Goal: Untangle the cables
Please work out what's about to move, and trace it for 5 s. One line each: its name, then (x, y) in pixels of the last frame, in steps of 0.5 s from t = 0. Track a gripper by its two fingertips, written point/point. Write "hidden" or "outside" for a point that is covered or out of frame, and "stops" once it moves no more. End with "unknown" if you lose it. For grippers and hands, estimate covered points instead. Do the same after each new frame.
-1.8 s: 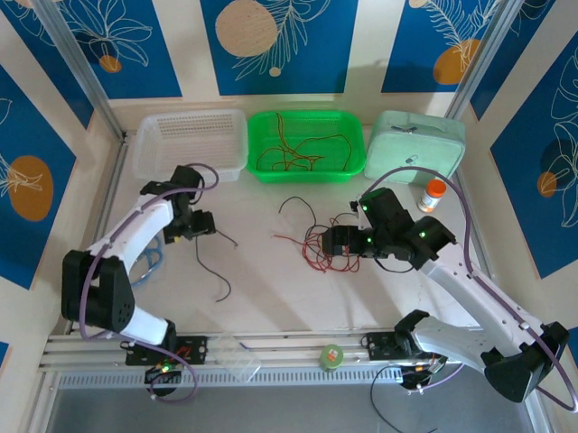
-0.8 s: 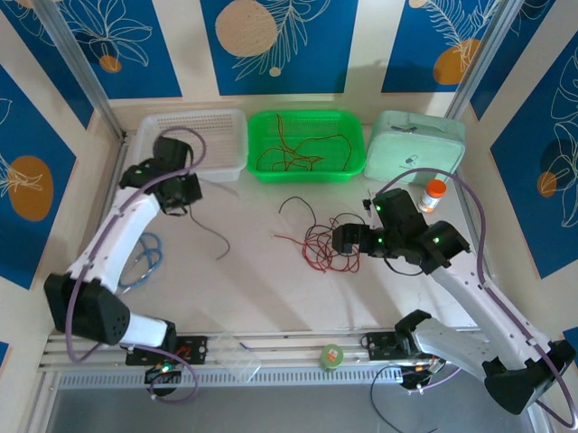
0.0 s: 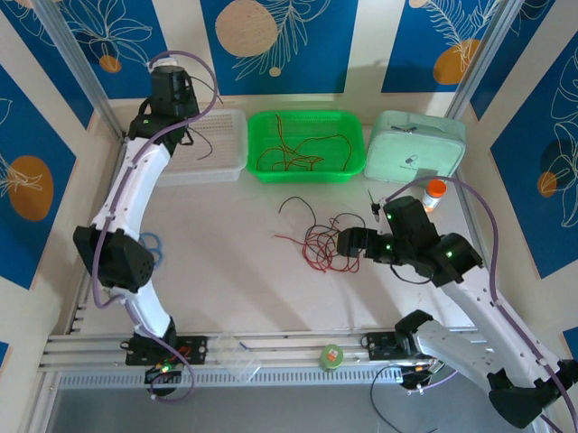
black cable: (200, 117) (214, 140) (213, 146) stops
red cable: (332, 253) (332, 253) (332, 253) (332, 253) (325, 242) (301, 178) (288, 118) (301, 78) (304, 109) (309, 138) (310, 150)
robot's left gripper: (173, 95)/(174, 95) (194, 118)/(194, 118) (188, 146)/(215, 143) (169, 133)/(204, 126) (172, 196)/(207, 191) (187, 233)/(217, 229) (228, 233)/(253, 240) (250, 235)/(276, 245) (252, 237)/(279, 248) (258, 234)/(285, 245) (282, 243)/(312, 251)
robot's right gripper: (342, 242)/(372, 246) (344, 247)/(374, 251) (341, 247)/(372, 253) (336, 243)/(357, 246) (334, 238)/(334, 238) (319, 178)/(319, 178) (314, 113)/(314, 113) (318, 58)/(318, 58) (305, 97)/(305, 97) (304, 139)/(315, 136) (308, 132)/(332, 128)

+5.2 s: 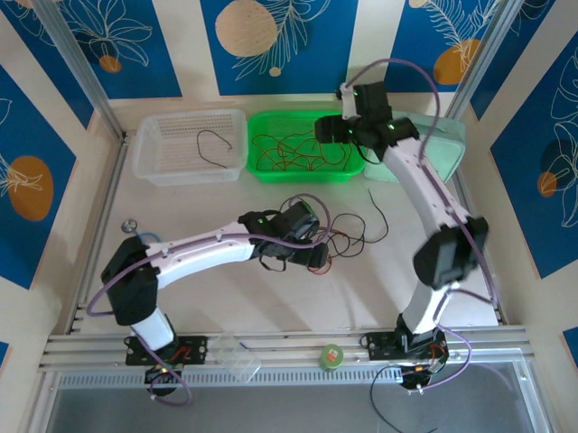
red cable: (318, 245) (318, 245) (317, 247) (316, 242) (310, 210) (314, 170) (301, 138) (297, 133) (296, 144) (294, 153) (293, 154)
robot's left gripper: (290, 250)/(320, 257) (299, 246)/(319, 251) (304, 245)/(312, 248) (306, 239)/(306, 239) (304, 198)/(304, 198) (291, 160)/(292, 160) (287, 127)/(287, 127) (285, 116)/(285, 116) (285, 145)/(292, 147) (269, 124)/(300, 130) (230, 138)/(266, 143)
robot's right gripper: (322, 130)/(347, 126) (342, 202)/(362, 201) (346, 233)/(362, 232) (355, 239)/(370, 240) (355, 236)/(369, 242) (352, 237)/(366, 243) (344, 236)/(357, 245) (338, 246)/(350, 255) (328, 248)/(341, 258) (298, 235)/(313, 244) (284, 228)/(299, 236)

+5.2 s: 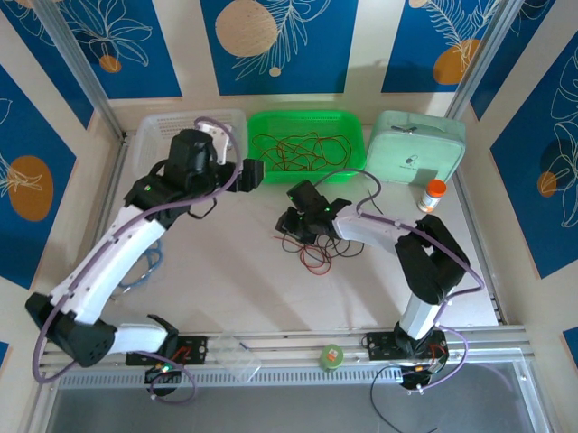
black cable: (299, 234) (296, 227) (298, 198) (294, 202) (276, 208) (229, 160) (200, 139) (200, 153) stops
robot's left gripper: (222, 159)/(257, 165) (214, 199)/(246, 205) (259, 214)/(278, 238) (270, 192)/(286, 204) (270, 186)/(271, 187) (214, 121)/(215, 121) (187, 116)/(187, 116) (194, 146)/(206, 144) (177, 106)/(206, 101) (177, 136)/(209, 132) (180, 166)/(211, 161)
robot's right gripper: (282, 229)/(291, 234) (283, 222)/(284, 222) (300, 182)/(300, 183) (286, 196)/(286, 196) (288, 196)/(299, 202) (306, 224)/(322, 230) (320, 247)/(336, 253) (352, 250)/(372, 261) (324, 242)/(342, 246) (317, 242)/(326, 243) (319, 242)/(319, 242)

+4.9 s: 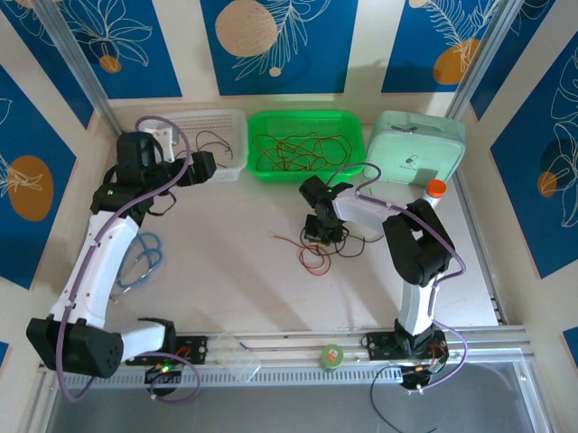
black cable: (327, 240) (312, 235) (297, 229) (287, 223) (287, 235) (287, 235) (286, 234) (289, 234) (292, 234) (290, 222) (285, 190)
black cable: (351, 228) (332, 230) (312, 232) (300, 230) (297, 240) stops
robot's left gripper: (180, 164)/(211, 159) (186, 174)/(217, 172) (195, 209)/(226, 209) (209, 237)/(239, 239) (208, 237)/(238, 238) (210, 237)/(240, 238) (210, 237)/(240, 238) (210, 237)/(241, 239) (211, 238)/(241, 239) (213, 238)/(243, 240) (229, 251)/(259, 255)
robot's right gripper: (319, 242)/(321, 242) (314, 222)/(314, 222) (285, 216)/(285, 216) (278, 214)/(278, 214) (260, 226)/(275, 228) (264, 228)/(279, 230) (256, 227)/(270, 228) (270, 227)/(283, 229) (290, 234)/(303, 235) (300, 238)/(300, 238) (288, 178)/(288, 178)

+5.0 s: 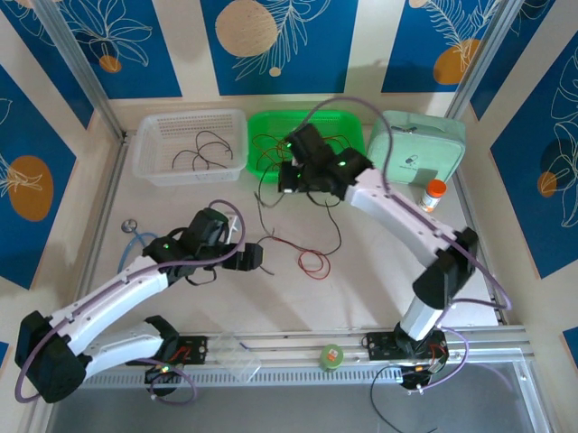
black cable: (285, 190) (263, 168) (241, 147) (222, 134) (218, 152) stops
black cable: (297, 240) (297, 240) (297, 240) (297, 240) (297, 240) (297, 240) (297, 240) (297, 240) (299, 235) (301, 229) (273, 202)
robot's left gripper: (229, 251)/(259, 254) (233, 253)/(262, 257) (177, 249)/(213, 245) (157, 227)/(196, 225) (168, 230)/(206, 230) (178, 230)/(215, 232) (215, 249)/(243, 252) (246, 248)/(264, 254) (259, 246)/(262, 247) (263, 225)/(263, 225) (250, 173)/(251, 173)
robot's right gripper: (288, 180)/(288, 180) (311, 122)/(312, 122) (278, 115)/(278, 115) (233, 118)/(234, 118) (226, 145)/(226, 145) (222, 147)/(238, 141) (252, 116)/(266, 114) (311, 181)/(324, 180) (340, 214)/(349, 215) (357, 230)/(365, 232) (366, 230)/(373, 232)

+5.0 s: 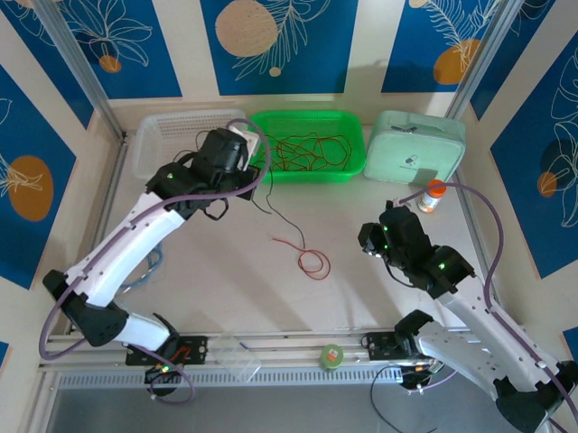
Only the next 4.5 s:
black cable: (273, 202) (242, 151) (197, 124) (197, 137) (198, 149) (197, 157) stops
red cable: (307, 259) (307, 259) (307, 259) (307, 259) (307, 259) (307, 259) (307, 259) (311, 255) (316, 249) (311, 227)
robot's left gripper: (250, 173)/(250, 173) (192, 121)/(195, 121) (157, 90)/(159, 90) (156, 103)/(156, 103) (177, 148)/(177, 148) (181, 171)/(198, 165) (163, 128)/(194, 120) (153, 154)/(189, 147) (156, 192)/(191, 184) (161, 215)/(193, 208)
robot's right gripper: (367, 230)/(373, 232) (363, 235)/(370, 237) (361, 236)/(367, 238) (361, 241)/(367, 243) (355, 246)/(361, 248) (338, 257)/(348, 259) (328, 256)/(343, 259) (326, 260)/(337, 263) (335, 263)/(335, 263) (331, 232)/(331, 232)

